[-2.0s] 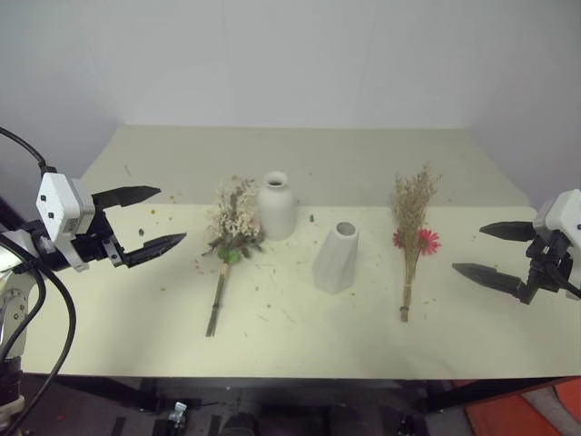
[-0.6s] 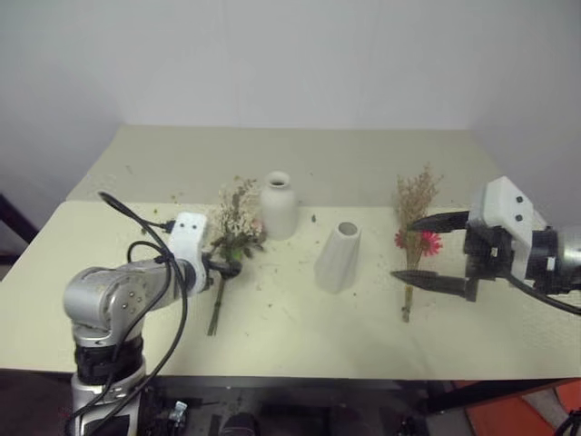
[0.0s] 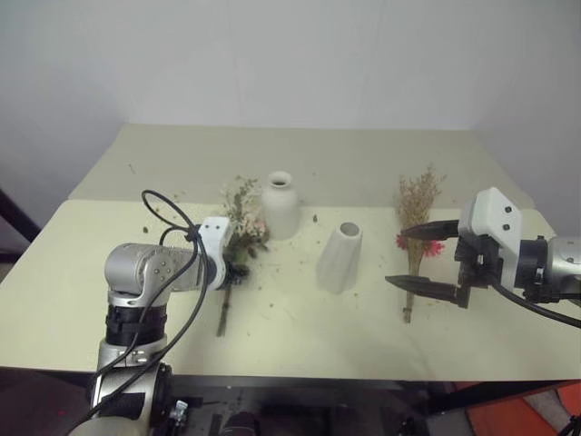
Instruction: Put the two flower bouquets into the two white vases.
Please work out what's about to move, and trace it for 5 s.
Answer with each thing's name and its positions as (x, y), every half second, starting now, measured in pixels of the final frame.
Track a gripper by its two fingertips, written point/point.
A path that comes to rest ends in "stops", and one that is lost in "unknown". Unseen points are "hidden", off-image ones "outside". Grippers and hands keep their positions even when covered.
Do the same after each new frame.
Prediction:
pink rose and cream flower bouquet: (239, 238) (223, 211) (166, 84) (145, 38) (207, 50) (239, 64) (266, 82) (280, 102) (269, 116) (260, 132) (267, 107)
left gripper: (243, 272)/(249, 271) (231, 254)/(235, 253) (193, 113)/(198, 110) (182, 53)/(186, 49) (236, 79)/(241, 75) (261, 101)/(267, 98) (281, 126)/(286, 124) (290, 146)/(297, 145) (279, 145)/(300, 154) (272, 145)/(300, 163) (254, 109)/(288, 133)
right gripper: (399, 233)/(385, 278) (402, 235)/(386, 279) (401, 230)/(380, 274) (408, 235)/(381, 276) (411, 227)/(380, 270) (410, 221)/(377, 264) (408, 224)/(375, 265) (421, 206)/(383, 245) (424, 208)/(387, 245) (425, 212)/(389, 246) (425, 213)/(389, 247)

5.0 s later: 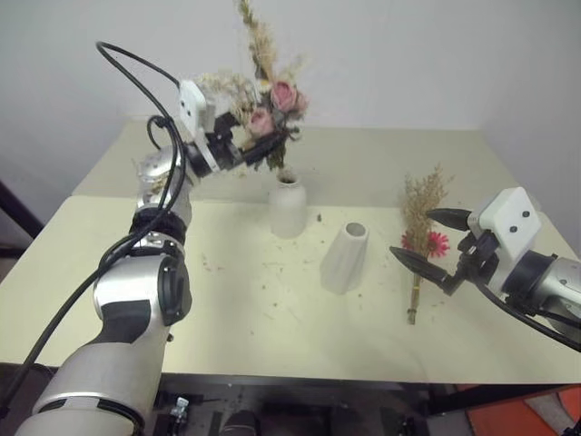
pink rose and cream flower bouquet: (267, 107) (262, 74) (269, 123) (267, 121) (262, 121) (257, 122) stops
dried grass bouquet with red flowers: (414, 233) (414, 233) (414, 233) (414, 233) (414, 233) (414, 233) (439, 166) (471, 82) (449, 64) (416, 76) (397, 89)
left gripper: (254, 109)/(288, 133) (249, 73)/(289, 91) (271, 156)/(292, 178) (273, 168)/(287, 200) (279, 180)/(287, 218) (284, 193)/(288, 235) (284, 199)/(289, 240) (283, 205)/(289, 245) stops
right gripper: (425, 213)/(389, 247) (427, 211)/(389, 244) (428, 216)/(391, 248) (426, 223)/(393, 256) (423, 227)/(393, 262) (421, 232)/(394, 269) (435, 195)/(417, 217) (454, 147)/(446, 151) (415, 130)/(409, 128) (383, 144)/(378, 143) (368, 158)/(362, 157)

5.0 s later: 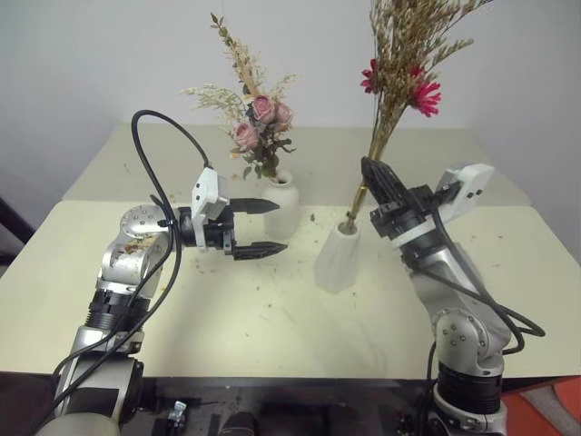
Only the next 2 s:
dried grass bouquet with red flowers: (397, 89) (387, 101) (377, 114) (367, 134) (360, 160)
right gripper: (368, 158)/(362, 157) (361, 175)/(355, 174) (354, 193)/(348, 191) (364, 206)/(347, 214) (384, 221)/(349, 244)

